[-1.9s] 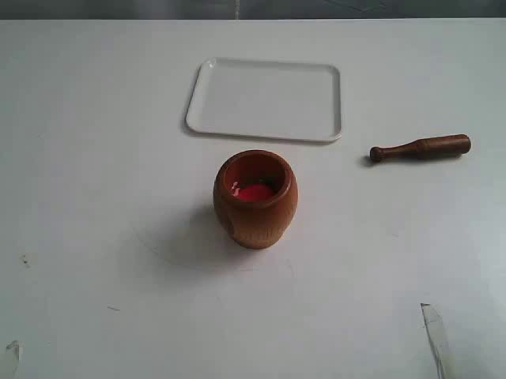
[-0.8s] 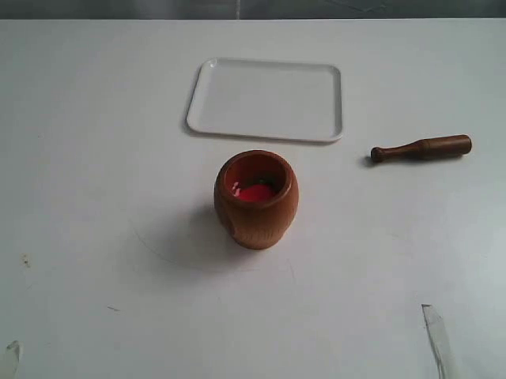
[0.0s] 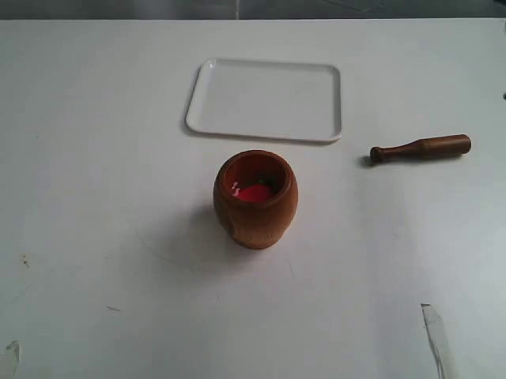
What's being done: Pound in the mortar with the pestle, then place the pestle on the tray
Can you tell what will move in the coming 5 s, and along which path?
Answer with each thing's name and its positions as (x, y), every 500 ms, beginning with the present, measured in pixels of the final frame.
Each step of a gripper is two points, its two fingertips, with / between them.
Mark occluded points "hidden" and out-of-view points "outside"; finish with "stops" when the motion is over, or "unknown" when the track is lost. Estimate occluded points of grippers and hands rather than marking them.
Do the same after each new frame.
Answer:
wooden pestle: (421, 148) (421, 148) (421, 148) (421, 148) (422, 152) (404, 57) hidden hidden (243, 69) (259, 126) (263, 133)
robot's right gripper: (504, 1)/(504, 1) outside (420, 163)/(419, 154) (391, 159)/(388, 131) (393, 169)/(391, 153) (367, 46)/(376, 33) outside outside (216, 5)/outside (231, 97)/(246, 81) (247, 128)/(260, 114)

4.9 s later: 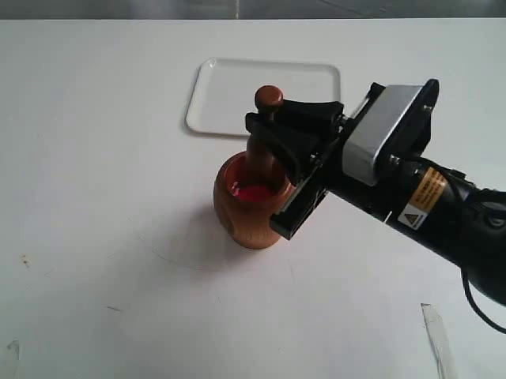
wooden pestle: (263, 138) (262, 114) (252, 145) (250, 93) (260, 84) (271, 91) (300, 63) (324, 37) (314, 56) (304, 74) (296, 93)
robot's right gripper: (246, 118)/(260, 103) (248, 123)/(262, 111) (237, 122)/(251, 109) (225, 80)/(240, 65) (235, 147)/(247, 133) (252, 75)/(269, 59) (239, 136)/(252, 124) outside (270, 60)/(275, 45) (274, 76)/(278, 62) (289, 58)/(303, 26)

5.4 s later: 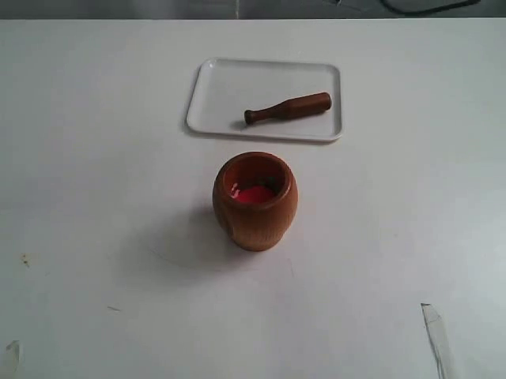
wooden pestle: (289, 108) (295, 124) stops

